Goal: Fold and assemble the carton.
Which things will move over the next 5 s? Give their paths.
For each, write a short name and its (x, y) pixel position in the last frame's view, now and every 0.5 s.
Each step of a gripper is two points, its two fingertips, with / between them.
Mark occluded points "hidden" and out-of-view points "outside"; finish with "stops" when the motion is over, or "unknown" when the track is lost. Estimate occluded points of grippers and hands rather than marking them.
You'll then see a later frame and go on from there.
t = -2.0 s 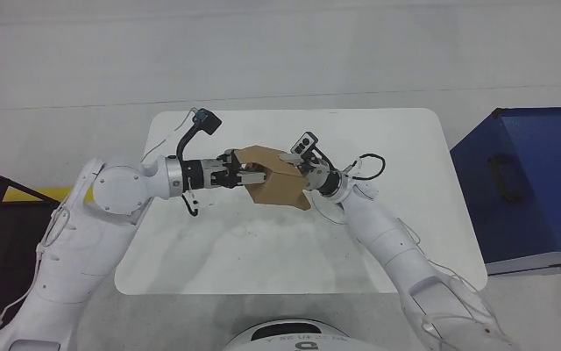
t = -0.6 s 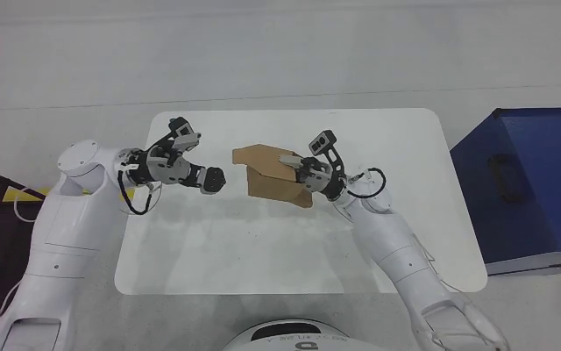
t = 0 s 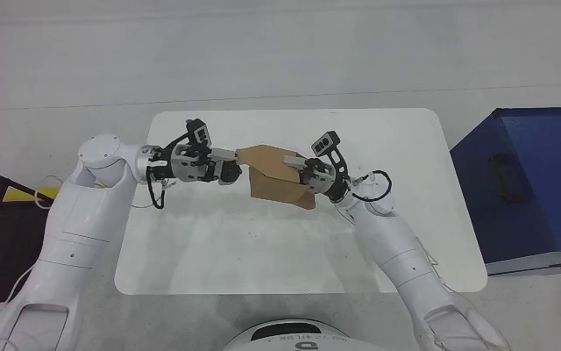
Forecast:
robot's left gripper: (241, 173)/(237, 152) (249, 178)/(248, 162) (249, 188)/(250, 166) (220, 184)/(213, 144) (224, 171)/(222, 122) (222, 160)/(217, 110) (237, 163)/(242, 126) (235, 168)/(246, 136) (245, 172)/(255, 149) (249, 174)/(258, 157) (253, 175)/(261, 156)
robot's right gripper: (282, 157)/(281, 157) (284, 158)/(283, 159) (283, 159)/(282, 159) (282, 159)/(281, 159) (280, 157)/(280, 158) (281, 159)/(281, 160) (276, 160)/(276, 160) (275, 159)/(274, 160) (273, 162)/(272, 162) (271, 163)/(271, 164) (269, 166)/(268, 166)

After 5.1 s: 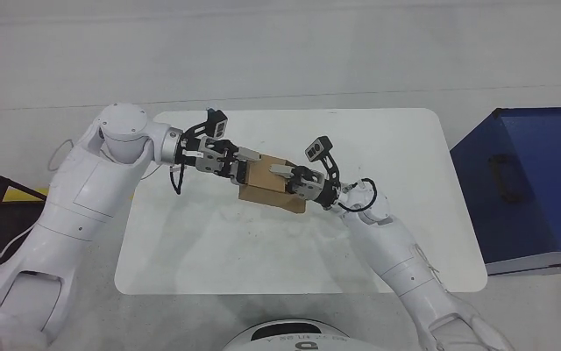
brown cardboard carton: (272, 183) (280, 180) (289, 173) (289, 175) (287, 176) (287, 174) (287, 176) (287, 182) (286, 188) stops
robot's left gripper: (252, 177)/(262, 155) (234, 179)/(249, 143) (247, 188)/(253, 163) (256, 190)/(274, 168) (257, 191)/(278, 169) (239, 181)/(252, 156) (202, 173)/(192, 137) (195, 173)/(178, 136) stops
robot's right gripper: (269, 166)/(268, 166) (273, 169)/(273, 169) (298, 154)/(297, 155) (296, 154)/(296, 154) (293, 157)/(293, 158) (296, 154)/(295, 154) (284, 140)/(284, 140) (280, 173)/(280, 173) (260, 163)/(289, 178) (271, 153)/(307, 182) (278, 150)/(311, 181)

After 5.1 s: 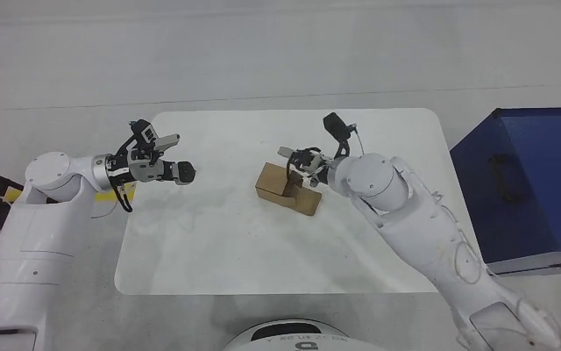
brown cardboard carton: (286, 189) (286, 189) (286, 189) (286, 189) (285, 187) (296, 182) (312, 176) (310, 174) (309, 173) (321, 166) (326, 162)
robot's right gripper: (277, 149)/(312, 175) (275, 179)/(314, 165) (270, 197)/(304, 173) (282, 218)/(307, 187) (280, 211)/(291, 197) (294, 196)/(294, 196) (302, 187)/(303, 187) (302, 187)/(303, 187) (302, 187)/(303, 187) (321, 190)/(321, 190) (331, 178)/(331, 178)

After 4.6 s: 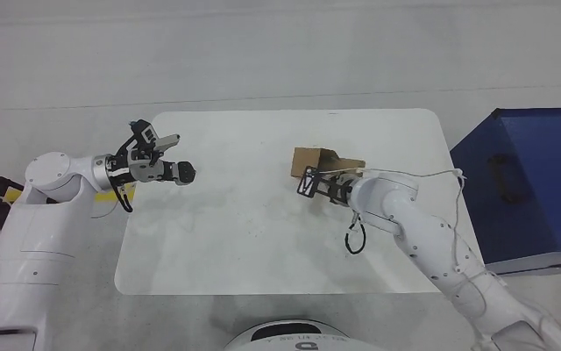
brown cardboard carton: (324, 164) (326, 161) (323, 153) (319, 164) (316, 167) (316, 167) (316, 167) (316, 169) (316, 171) (312, 176) (310, 177)
robot's right gripper: (325, 185)/(326, 184) (331, 179)/(332, 179) (336, 167)/(336, 166) (335, 175)/(327, 161) (337, 193)/(354, 151) (340, 199)/(362, 172) (332, 186)/(353, 161) (325, 175)/(350, 160) (321, 172)/(330, 166) (317, 179)/(327, 168) (316, 184)/(337, 151)

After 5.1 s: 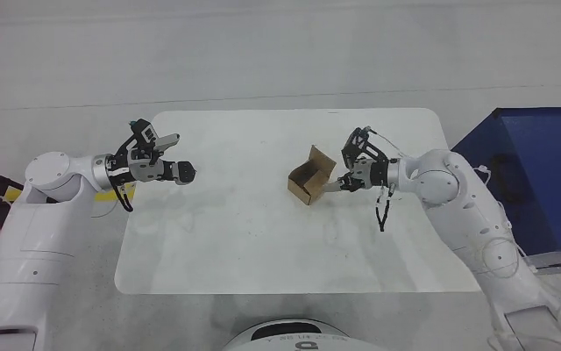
brown cardboard carton: (310, 177) (310, 177) (315, 167) (314, 166) (313, 165) (313, 165) (313, 165) (314, 165) (313, 164) (306, 162) (300, 161)
robot's left gripper: (195, 173)/(178, 135) (195, 173)/(178, 136) (195, 173)/(178, 136) (195, 173)/(178, 136) (238, 205)/(258, 159) (255, 205)/(276, 156) (256, 183)/(297, 165) (269, 180)/(309, 167) (278, 176)/(310, 166) (294, 165)/(295, 165) (253, 167)/(291, 149)
robot's right gripper: (322, 191)/(339, 157) (321, 226)/(329, 189) (319, 189)/(326, 159) (320, 186)/(324, 157) (327, 181)/(333, 151) (330, 181)/(338, 153) (326, 180)/(336, 155) (322, 177)/(331, 157) (317, 178)/(323, 158) (315, 179)/(320, 158) (310, 182)/(315, 163)

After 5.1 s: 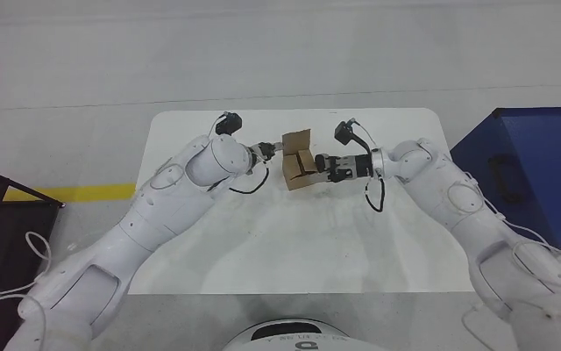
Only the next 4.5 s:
brown cardboard carton: (299, 161) (297, 164) (299, 169) (301, 176) (299, 176) (297, 176) (295, 175) (295, 175) (291, 172) (290, 171)
robot's left gripper: (246, 166)/(285, 145) (243, 155)/(281, 131) (256, 163)/(298, 145) (255, 177)/(299, 167) (252, 181)/(297, 173) (252, 181)/(297, 174) (253, 181)/(298, 172) (252, 174)/(294, 159) (250, 175)/(289, 156) (252, 173)/(290, 154)
robot's right gripper: (310, 182)/(315, 163) (308, 191)/(313, 168) (311, 191)/(321, 163) (310, 191)/(315, 167) (312, 190)/(317, 167) (306, 188)/(311, 172) (306, 187)/(311, 172) (303, 186)/(309, 165) (300, 178)/(306, 160) (298, 177)/(305, 158)

